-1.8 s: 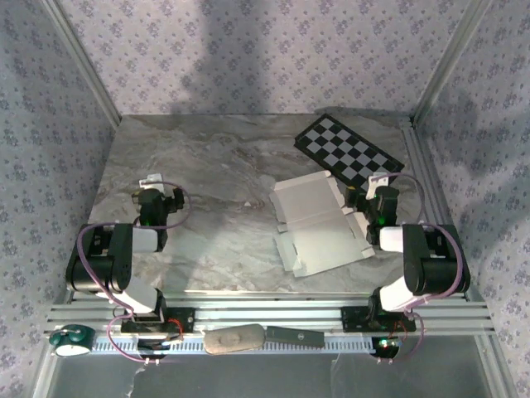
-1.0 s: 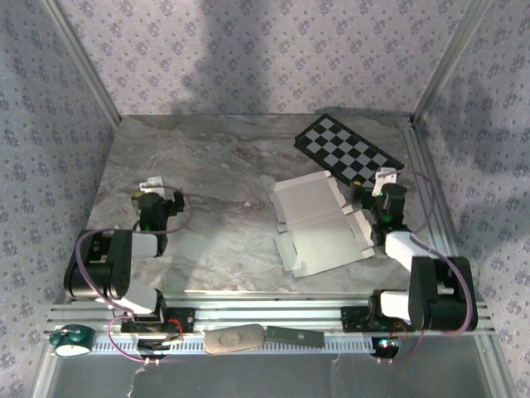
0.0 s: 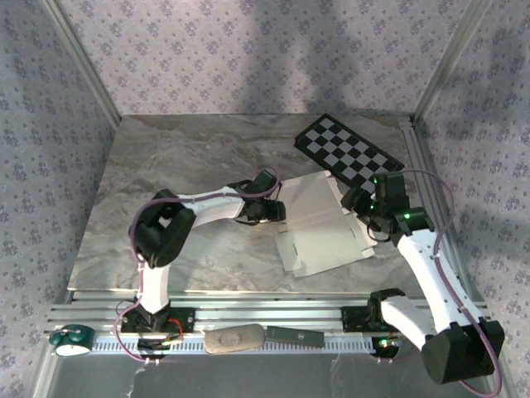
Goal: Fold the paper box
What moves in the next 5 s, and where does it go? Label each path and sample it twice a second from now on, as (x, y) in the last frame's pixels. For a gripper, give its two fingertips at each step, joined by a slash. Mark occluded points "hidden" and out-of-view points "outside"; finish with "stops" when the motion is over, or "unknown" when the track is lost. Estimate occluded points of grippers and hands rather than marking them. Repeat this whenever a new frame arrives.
cardboard paper box with blue exterior: (320, 222) (317, 221) (309, 219) (280, 213) (263, 209) (261, 201) (267, 217) (266, 210) (265, 203) (265, 204) (261, 200)
robot's left gripper: (264, 218)/(280, 215) (280, 215)/(287, 212) (260, 207)/(260, 207) (226, 216)/(226, 216) (227, 214)/(227, 214) (227, 215)/(228, 213) (235, 214)/(240, 209) (248, 208)/(253, 203) (223, 160)/(234, 158) (222, 162)/(236, 169) (232, 160)/(244, 167)
robot's right gripper: (347, 200)/(362, 213) (345, 206)/(359, 218) (336, 210)/(350, 221) (305, 216)/(318, 227) (291, 231)/(301, 241) (297, 221)/(297, 221) (312, 215)/(312, 215) (309, 209)/(309, 209) (297, 179)/(297, 179) (289, 167)/(289, 167) (284, 168)/(284, 168)

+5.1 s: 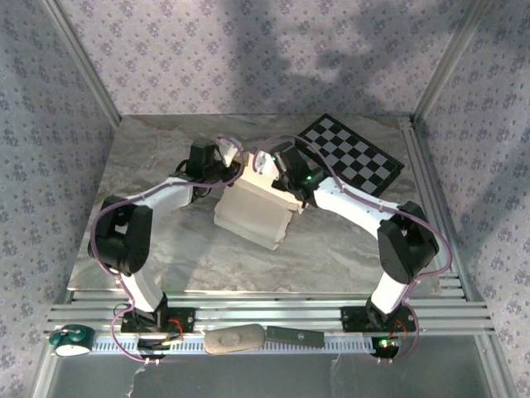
cardboard paper box with blue exterior: (260, 199) (262, 200) (263, 199) (265, 198) (266, 195) stops
robot's left gripper: (238, 162)/(242, 165) (232, 173)/(232, 173) (232, 174)/(233, 174) (231, 175)/(232, 175) (231, 174)/(231, 174) (230, 178)/(230, 178) (225, 175)/(233, 179) (210, 165)/(219, 159) (232, 178)/(240, 168) (237, 177)/(245, 167) (231, 173)/(239, 162)
robot's right gripper: (282, 166)/(282, 166) (276, 161)/(295, 152) (268, 162)/(277, 179) (265, 153)/(267, 167) (266, 151)/(266, 152) (268, 149)/(269, 156) (267, 149)/(267, 149) (272, 157)/(272, 157) stops

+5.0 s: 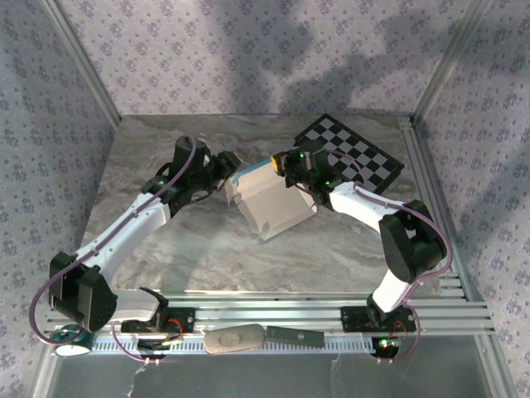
cardboard paper box with blue exterior: (270, 195) (272, 192) (274, 194) (274, 196) (276, 195) (281, 193) (284, 196) (287, 200) (289, 202) stops
robot's left gripper: (231, 173)/(239, 163) (237, 180)/(246, 169) (240, 178)/(247, 168) (243, 174)/(244, 173) (238, 177)/(246, 167) (220, 214)/(228, 211) (235, 196)/(239, 196) (209, 189)/(213, 188) (228, 204)/(235, 206) (241, 209)/(248, 213) (248, 202)/(256, 210)
robot's right gripper: (273, 159)/(273, 159) (273, 158)/(273, 158) (274, 161)/(274, 161) (276, 160)/(276, 160) (277, 166)/(277, 166) (293, 149)/(293, 149) (303, 143)/(303, 143) (291, 163)/(291, 163) (285, 168)/(285, 168) stops

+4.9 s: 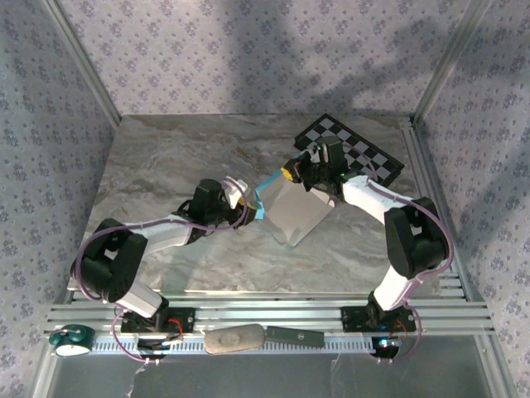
robot's left gripper: (248, 203)/(256, 210) (250, 203)/(259, 211) (249, 203)/(258, 211) (252, 203)/(262, 211) (253, 203)/(262, 211) (251, 204)/(261, 210) (253, 206)/(261, 210) (256, 207)/(258, 207) (254, 203)/(259, 204) (254, 199)/(255, 199) (252, 195)/(258, 196)

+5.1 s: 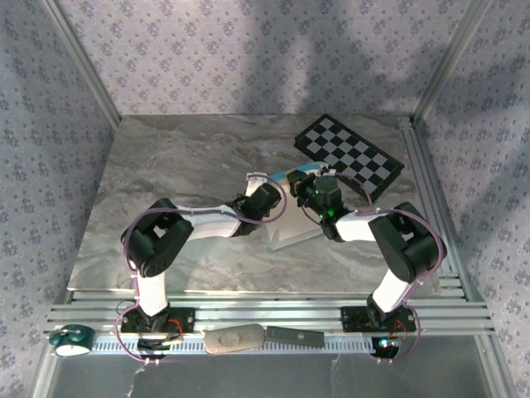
cardboard paper box with blue exterior: (291, 204) (289, 204) (288, 204) (286, 204) (284, 203) (274, 199) (264, 195) (264, 195) (265, 197) (267, 202) (272, 207)
robot's left gripper: (254, 194)/(257, 195) (253, 192)/(253, 192) (249, 190)/(250, 190) (246, 191)/(253, 191) (247, 189)/(248, 189) (239, 189)/(240, 189) (225, 182)/(226, 182) (222, 179)/(223, 179) (228, 185)/(228, 185) (241, 187)/(242, 187) (248, 188)/(249, 188)
robot's right gripper: (285, 174)/(285, 174) (286, 174)/(286, 174) (284, 175)/(284, 175) (282, 175)/(282, 175) (281, 175)/(281, 175) (282, 172)/(285, 186) (316, 163)/(326, 173) (310, 167)/(323, 172) (307, 172)/(321, 177) (317, 184)/(336, 179) (304, 195)/(324, 184)

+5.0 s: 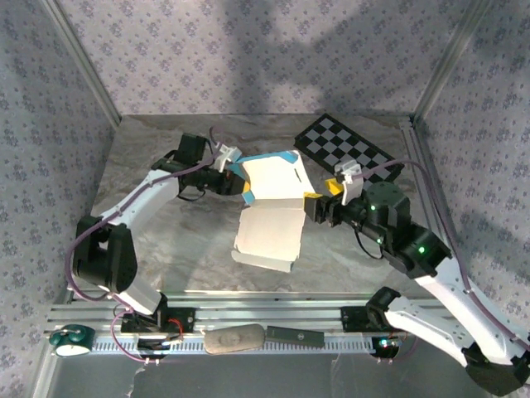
cardboard paper box with blue exterior: (272, 207) (272, 207) (274, 207) (285, 194) (292, 197) (284, 216) (277, 215) (274, 213) (265, 218) (256, 221) (252, 221)
robot's left gripper: (248, 188)/(249, 188) (248, 189)/(249, 189) (249, 189)/(249, 189) (243, 184)/(249, 185) (235, 183)/(240, 184) (230, 181)/(238, 180) (250, 180)/(256, 169) (248, 179)/(249, 162) (250, 172)/(250, 172) (245, 177)/(245, 177) (236, 182)/(236, 182)
robot's right gripper: (304, 195)/(324, 184) (298, 177)/(319, 166) (298, 171)/(306, 168) (304, 170)/(305, 169) (310, 167)/(311, 167) (304, 191)/(305, 191) (295, 188)/(295, 188) (293, 189)/(293, 189) (291, 187)/(292, 187) (305, 181)/(317, 184) (275, 202)/(280, 214)

